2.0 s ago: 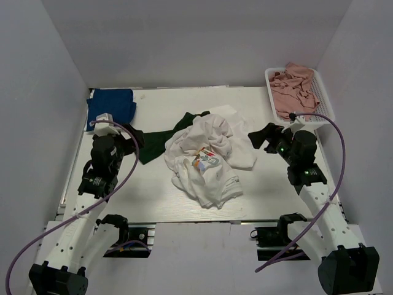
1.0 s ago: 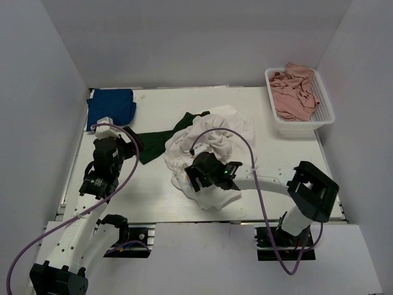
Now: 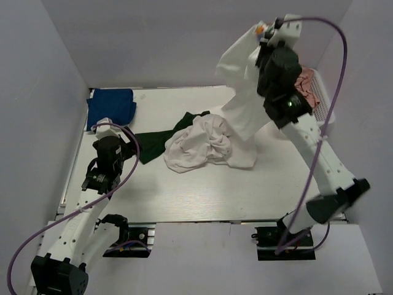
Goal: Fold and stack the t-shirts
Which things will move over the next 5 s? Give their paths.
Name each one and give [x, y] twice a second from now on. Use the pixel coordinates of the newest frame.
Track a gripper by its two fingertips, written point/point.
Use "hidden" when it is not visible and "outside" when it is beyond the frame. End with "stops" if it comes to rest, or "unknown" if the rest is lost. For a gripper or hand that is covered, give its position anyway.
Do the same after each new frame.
white t-shirt with cartoon print: [247, 83] [308, 51] [298, 93] [299, 94] [300, 94] [301, 94] [301, 94] [301, 94] hidden hidden hidden
white t-shirt with green sleeves: [189, 141] [189, 141] [189, 141] [191, 138] [192, 135] [216, 118] [267, 106] [305, 96] stops
robot's left gripper: [119, 147]/[137, 138] [117, 150]/[136, 141] [117, 150]/[136, 141] [119, 149]/[137, 140] [119, 150]/[138, 141] [119, 150]/[138, 141] [119, 151]/[138, 143] [127, 150]/[146, 143] [159, 146]/[175, 141] [181, 147]/[181, 147] [171, 141]/[171, 141]
robot's right gripper: [268, 42]/[274, 43] [317, 28]/[323, 29] [293, 89]/[311, 93] [221, 91]/[241, 88] [203, 137]/[203, 137] [238, 58]/[240, 58] [315, 33]/[318, 33] [308, 85]/[327, 92] [233, 111]/[252, 110] [223, 161]/[241, 156] [244, 154]/[244, 154]

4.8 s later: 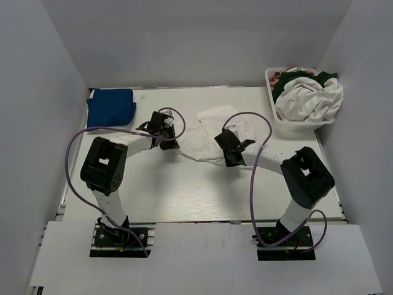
white t-shirt with red logo: [218, 138] [224, 126] [230, 115] [213, 139] [207, 163] [212, 170] [212, 170] [217, 156] [220, 151] [223, 153] [224, 154]
robot's left gripper: [178, 146]/[178, 146] [162, 124]/[162, 124] [100, 73]/[100, 73] [32, 56]/[32, 56] [131, 113]/[133, 112] [121, 128]/[138, 118] [142, 134]/[159, 128] [142, 165]/[159, 158] [179, 192]/[196, 192] [182, 141]/[199, 140] [183, 143]/[193, 143]
robot's right gripper: [232, 162]/[237, 160] [258, 135]/[258, 135] [322, 85]/[322, 85] [359, 48]/[359, 48] [225, 103]/[234, 102] [221, 124]/[239, 124] [228, 167]/[246, 169] [228, 142]/[245, 144] [222, 105]/[239, 103] [229, 154]/[247, 155] [231, 164]/[248, 167]

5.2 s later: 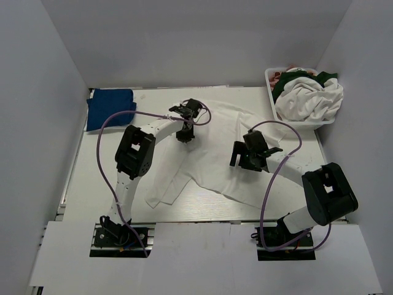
white t-shirt with red logo: [224, 154] [218, 154] [215, 154] [215, 155] [215, 155] [215, 157] [215, 157] [214, 158] [214, 158] [214, 158] [212, 155]
robot's left gripper: [183, 141]/[184, 141] [151, 142]/[151, 142] [114, 148]/[130, 140] [146, 149]/[161, 141] [153, 184]/[170, 177] [129, 186]/[147, 176] [170, 184]/[187, 178] [150, 206]/[170, 200] [151, 176]/[171, 170] [175, 119]/[193, 122] [165, 115]/[165, 115]
robot's right gripper: [231, 163]/[248, 167] [233, 161]/[250, 166] [243, 161]/[260, 166] [240, 159]/[258, 162] [243, 171]/[261, 175] [256, 170]/[274, 176] [258, 163]/[276, 170] [258, 168]/[276, 175] [259, 166]/[276, 172] [257, 165]/[275, 171] [258, 164]/[276, 169]

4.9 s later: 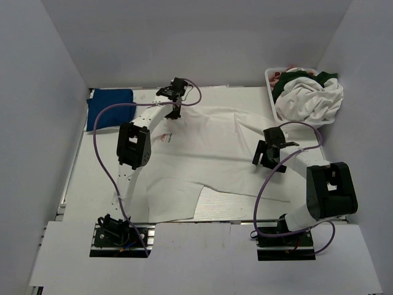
white t-shirt with red logo: [212, 157] [212, 148] [211, 144] [211, 144] [210, 154] [208, 159] stops
robot's left gripper: [169, 118]/[171, 118] [156, 95]/[165, 97] [135, 90]/[152, 91] [155, 121]/[172, 118] [151, 158]/[167, 152] [139, 178]/[156, 169] [138, 110]/[156, 104] [134, 121]/[152, 116] [131, 125]/[147, 120] [135, 121]/[151, 115] [145, 121]/[145, 121]
robot's right gripper: [258, 164]/[276, 170] [258, 162]/[276, 167] [259, 161]/[277, 166] [257, 154]/[275, 160] [247, 170]/[265, 175] [243, 173]/[261, 178] [241, 118]/[259, 123] [247, 115]/[265, 116] [245, 113]/[262, 114] [237, 108]/[253, 109] [235, 102]/[250, 105]

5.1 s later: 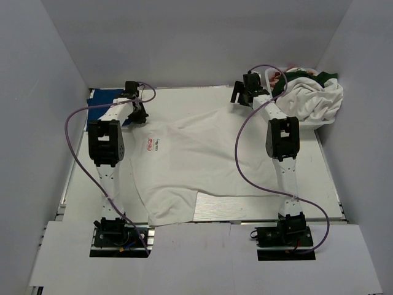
white t-shirt with red logo: [205, 159] [205, 159] [220, 166] [226, 170] [227, 170] [227, 170] [227, 170] [227, 170] [227, 170] [225, 167] [213, 159]
robot's left gripper: [144, 123]/[144, 123] [150, 115]/[150, 115] [190, 161]/[190, 161] [196, 180]/[215, 183] [174, 160]/[190, 160] [177, 166]/[186, 166] [181, 169]/[186, 169] [172, 179]/[184, 178] [180, 179]/[180, 179] [174, 146]/[174, 146] [151, 109]/[151, 109]
robot's right gripper: [235, 100]/[250, 104] [234, 105]/[249, 110] [244, 119]/[260, 124] [246, 131]/[262, 137] [246, 139]/[262, 146] stops

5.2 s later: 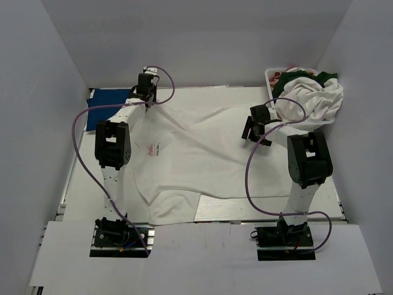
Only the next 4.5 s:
white t-shirt with red logo: [208, 155] [206, 153] [205, 152] [205, 152] [202, 145] [200, 141] stops
robot's left gripper: [150, 99]/[150, 99] [144, 74]/[161, 78] [143, 102]/[160, 101] [152, 112]/[168, 110] [151, 105]/[166, 103] [153, 97]/[167, 94] [144, 116]/[160, 108] [137, 200]/[153, 187] [146, 218]/[154, 212] [156, 206]/[156, 206]
robot's right gripper: [247, 138]/[263, 143] [247, 138]/[264, 143] [246, 135]/[262, 140] [237, 110]/[252, 115] [238, 101]/[252, 109] [239, 98]/[252, 105] [244, 106]/[261, 112] [255, 146]/[272, 155] [261, 159]/[278, 170] [261, 180]/[277, 189]

